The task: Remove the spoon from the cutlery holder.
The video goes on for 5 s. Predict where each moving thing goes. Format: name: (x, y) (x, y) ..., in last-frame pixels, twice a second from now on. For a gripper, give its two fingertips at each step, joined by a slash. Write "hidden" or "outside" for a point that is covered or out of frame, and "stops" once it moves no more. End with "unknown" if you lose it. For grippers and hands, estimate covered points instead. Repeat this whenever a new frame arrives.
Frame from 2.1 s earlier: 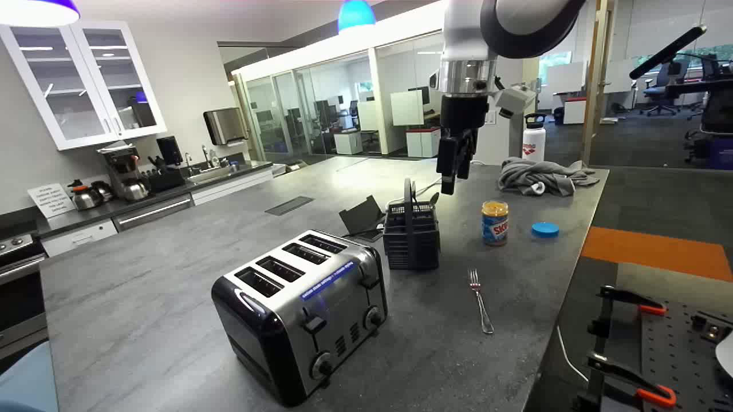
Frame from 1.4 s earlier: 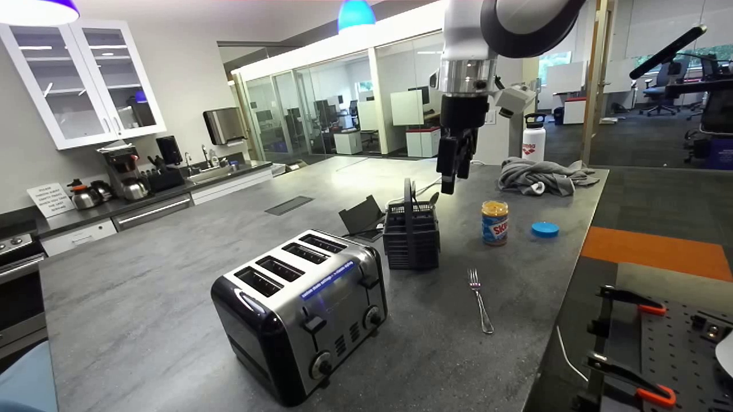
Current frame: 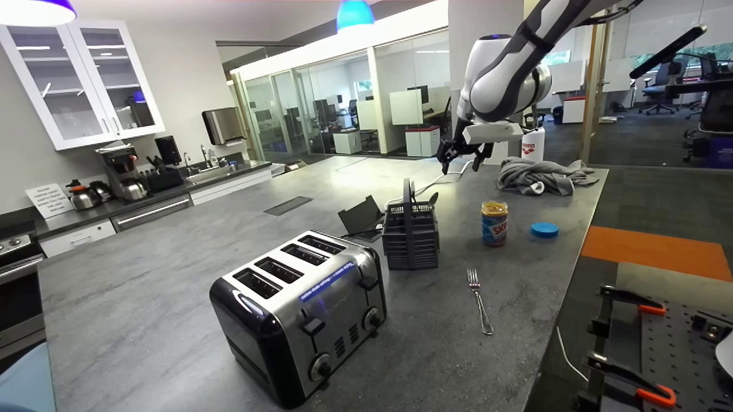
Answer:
metal spoon: (423, 219) (423, 219) (423, 219) (423, 219) (423, 219) (423, 219) (423, 219) (426, 217) (432, 210) (434, 181) (447, 165)
dark gray plastic cutlery basket: (411, 232) (411, 232) (411, 232) (411, 232) (411, 232) (411, 232) (411, 232) (416, 233) (427, 234) stops
gripper: (473, 169)/(445, 173) (475, 175)/(445, 174) (471, 186)/(442, 178) (457, 188)/(433, 174) (451, 192)/(429, 177) (450, 198)/(428, 185) (447, 202)/(433, 194) (437, 195)/(435, 194) (434, 184)/(433, 183) (434, 152)/(433, 151) (453, 136)/(452, 135)

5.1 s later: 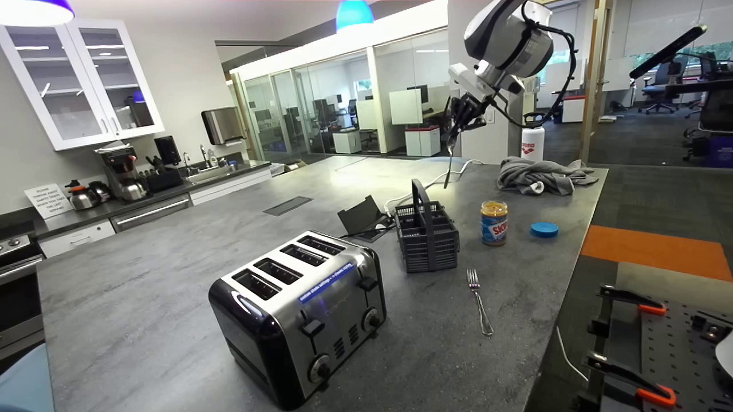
metal spoon: (449, 164) (469, 165) (513, 170) (540, 186) (535, 199) (529, 212) (524, 224) (521, 231) (525, 241) (527, 250) (528, 253)
gripper: (453, 137)/(453, 136) (469, 138)/(467, 137) (503, 153)/(502, 153) (517, 169)/(515, 169) (511, 193)/(510, 193) (505, 210)/(503, 211) (503, 216)/(502, 217) (503, 230)/(502, 231) (508, 243)/(508, 244) (510, 251)/(510, 252) (505, 242)/(498, 257)

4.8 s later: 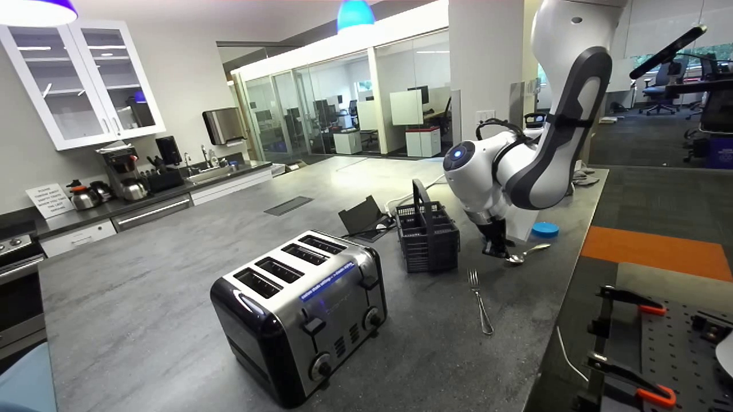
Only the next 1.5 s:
gripper: (510, 247)/(506, 257) (496, 224)/(481, 246) (491, 189)/(467, 206) (485, 159)/(461, 171)

